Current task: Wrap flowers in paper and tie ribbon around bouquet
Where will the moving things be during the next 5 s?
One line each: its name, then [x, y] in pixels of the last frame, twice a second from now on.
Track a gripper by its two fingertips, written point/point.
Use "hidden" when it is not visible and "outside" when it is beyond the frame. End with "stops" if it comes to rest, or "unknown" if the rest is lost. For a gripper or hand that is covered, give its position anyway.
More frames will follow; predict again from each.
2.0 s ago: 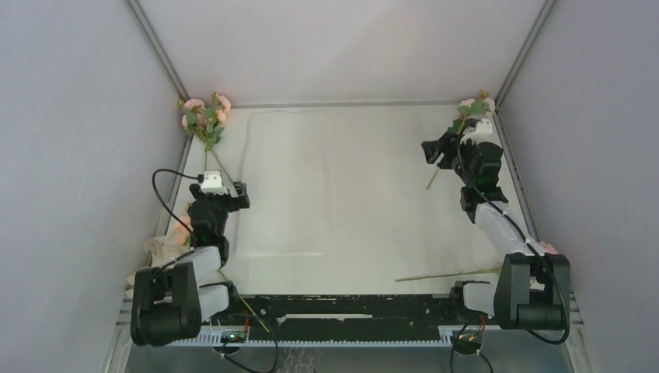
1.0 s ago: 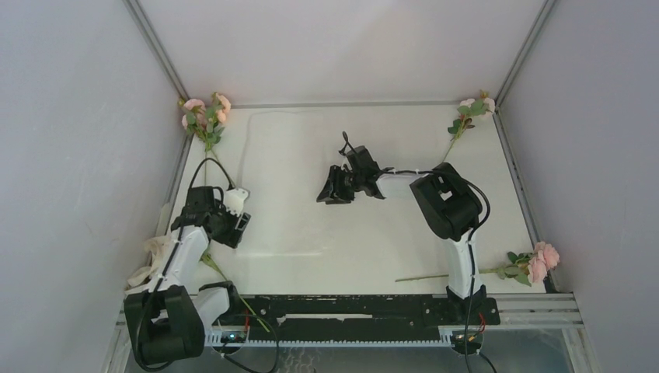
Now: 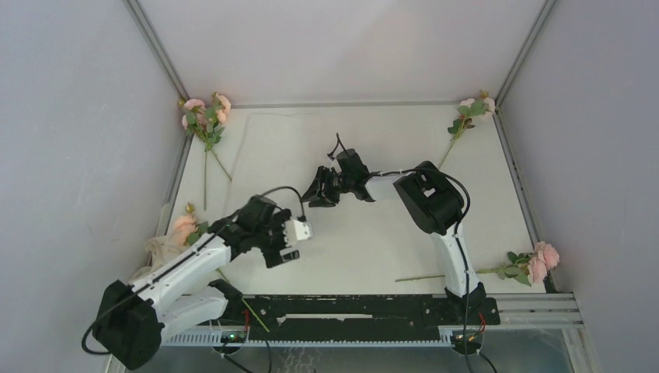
white wrapping paper: [282, 185] [281, 185] [280, 185] [280, 184] [279, 182] [282, 180] [285, 180] [277, 179] [273, 178] [277, 177] [313, 169]
robot's left gripper: [282, 232]/[287, 258] [274, 231]/[274, 258] [272, 235]/[272, 235] [270, 226]/[270, 226] [270, 218]/[270, 218] [258, 199]/[258, 199] [251, 197]/[251, 197] [244, 194]/[244, 194] [248, 194]/[248, 194] [250, 191]/[250, 191] [252, 173]/[252, 173]
robot's right gripper: [301, 200]/[309, 205] [302, 201]/[309, 205] [305, 201]/[312, 204] [327, 185]/[336, 189] [312, 185]/[317, 188] [308, 184]/[312, 188] [312, 193]/[316, 198] [315, 198]/[320, 204] [300, 196]/[306, 201] [292, 199]/[292, 200] [331, 190]/[331, 190]

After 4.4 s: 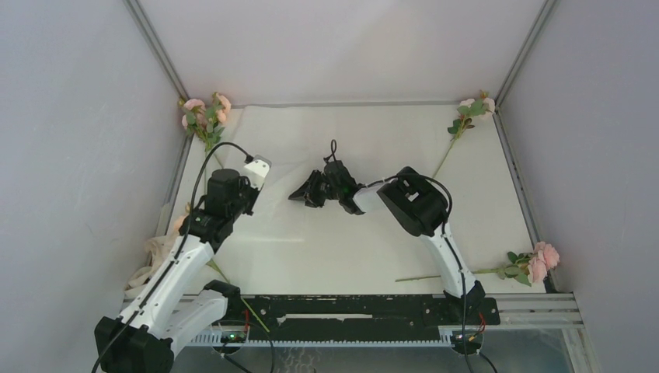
white wrapping paper: [273, 178] [309, 170] [337, 164] [348, 181] [355, 198] [359, 200] [360, 200] [360, 200] [359, 200] [356, 200] [353, 200]
pale pink flower stem: [464, 127] [464, 127] [464, 127] [464, 127] [464, 127] [464, 127] [465, 127] [486, 104] [440, 103] [360, 134] [353, 161]
robot's left gripper: [250, 191]/[250, 191] [251, 174]/[251, 174] [270, 163]/[270, 163] [261, 175]/[261, 175] [263, 187]/[263, 187] [266, 199]/[266, 199] [266, 199]/[266, 199] [266, 198]/[266, 198] [266, 195]/[266, 195] [264, 193]/[267, 192] [219, 164]/[242, 161]
robot's right gripper: [290, 198]/[292, 199] [325, 192]/[325, 192] [379, 203]/[379, 203] [390, 234]/[399, 237] [435, 161]/[453, 173] [440, 129]/[456, 138] [446, 143]/[459, 149] [455, 144]/[455, 144] [463, 69]/[463, 69] [357, 168]/[357, 168] [349, 173]/[359, 172]

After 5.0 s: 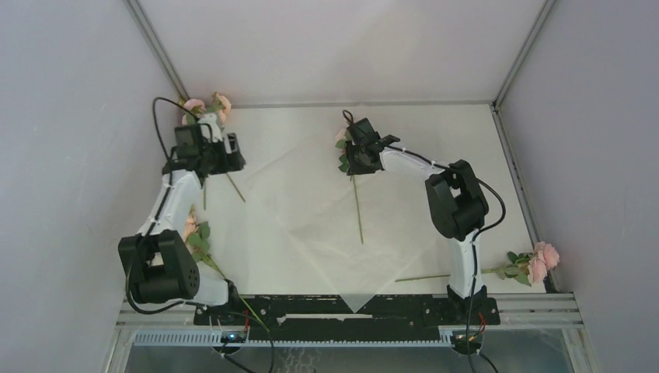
peach flower stem: [213, 132] [213, 132] [217, 133] [224, 139] [228, 144] [228, 144] [229, 145] [252, 153] [274, 161] [293, 160] [320, 124]
robot's left gripper: [220, 164]/[243, 161] [195, 180]/[216, 180] [208, 186]/[208, 186] [216, 151]/[216, 151] [207, 164]/[227, 165] [214, 170]/[219, 171] [218, 194]/[223, 195] [247, 235]/[247, 235] [258, 219]/[258, 219] [263, 221]/[263, 221] [265, 216]/[267, 216]
robot's right gripper: [349, 173]/[359, 172] [349, 177]/[359, 175] [351, 177]/[361, 175] [312, 167]/[324, 165] [281, 181]/[299, 183] [294, 175]/[315, 173] [310, 164]/[332, 161] [324, 161]/[347, 158] [309, 167]/[330, 165] [271, 185]/[287, 194] [263, 186]/[263, 186]

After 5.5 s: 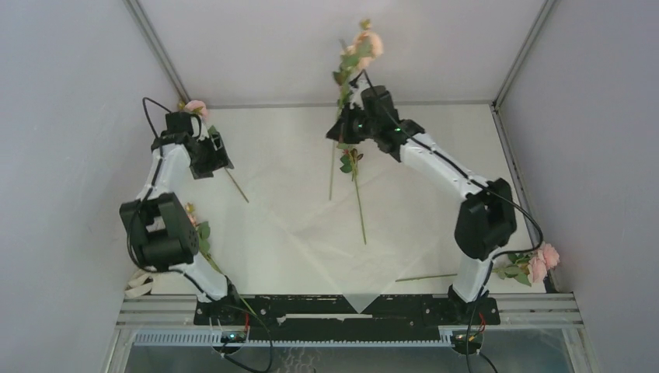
peach flower stem: [348, 87] [376, 141] [381, 153] stops
pink flower stem: [208, 136] [208, 136] [209, 136] [213, 135] [267, 155] [305, 169] [309, 172] [319, 163] [346, 137] [366, 157] [368, 161]
robot's left gripper: [215, 175]/[233, 167] [215, 176]/[230, 167] [229, 168]/[230, 168] [222, 167]/[222, 167] [275, 189]/[275, 189] [285, 206]/[285, 206] [286, 206]/[286, 206] [284, 208]/[291, 208] [190, 204]/[213, 194] [177, 235]/[199, 222] [190, 234]/[195, 231]
robot's right gripper: [329, 137]/[329, 137] [375, 181]/[375, 181] [367, 183]/[375, 182] [354, 174]/[373, 171] [274, 170]/[288, 172] [284, 175]/[299, 184] [299, 182]/[314, 196] [295, 179]/[295, 179] [344, 147]/[344, 147] [371, 174]/[377, 172] [369, 168]/[379, 166]

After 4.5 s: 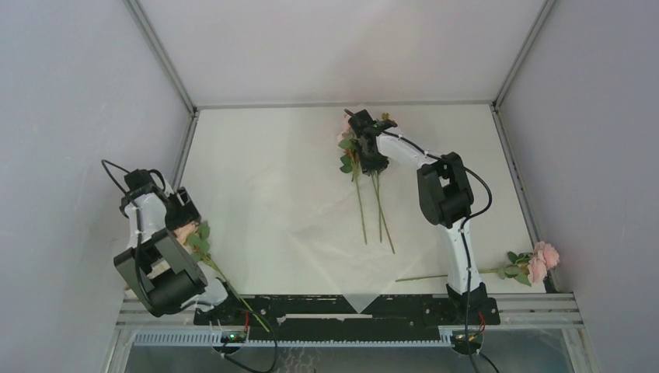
peach flower stem with bud: [207, 254] [209, 254] [217, 232] [230, 206] [235, 199] [294, 159] [347, 138] [345, 174] [345, 174] [343, 173] [339, 170]
robot's left gripper: [177, 235]/[199, 223] [192, 232]/[194, 232] [199, 207]/[199, 207] [205, 183]/[205, 183] [206, 182]/[206, 182] [217, 177]/[235, 164] [234, 184]/[257, 180] [241, 178]/[261, 177] [288, 170]/[291, 172] [318, 159]/[321, 160] [327, 157]/[330, 159]
robot's right gripper: [371, 173]/[379, 172] [369, 168]/[379, 166] [305, 186]/[325, 171] [243, 230]/[257, 214] [249, 226]/[249, 226] [286, 187]/[286, 187] [356, 171]/[362, 170] [366, 175]/[386, 173] [396, 187]/[401, 187] [393, 201]/[394, 201] [374, 198]/[376, 198]

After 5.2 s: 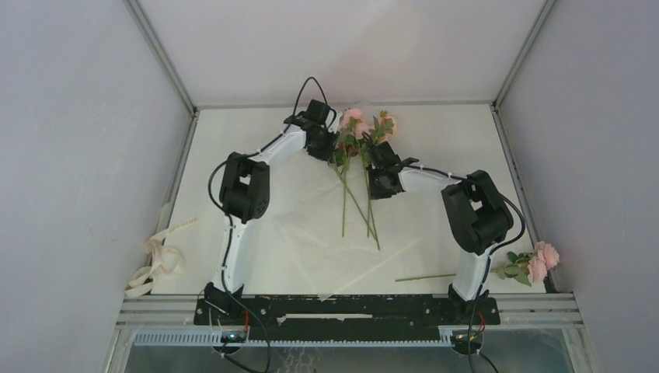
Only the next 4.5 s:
large pink flower stem: [505, 269] [505, 269] [505, 269] [505, 269] [505, 269] [505, 268] [505, 235] [432, 161] [355, 134] [342, 144]
robot's left gripper: [325, 159]/[331, 162] [295, 211]/[298, 213] [308, 217]/[310, 218] [301, 202]/[307, 206] [293, 199]/[300, 202] [292, 199]/[301, 204] [291, 199]/[300, 204] [281, 195]/[290, 199] [268, 192]/[278, 194] [267, 191]/[277, 193]
robot's right gripper: [373, 197]/[375, 197] [365, 195]/[368, 195] [357, 194]/[370, 194] [453, 190]/[473, 210] [494, 234]/[500, 262] [508, 255]/[508, 282] [495, 245]/[495, 245] [459, 158]/[459, 158] [334, 128]/[334, 128] [344, 151]/[345, 151]

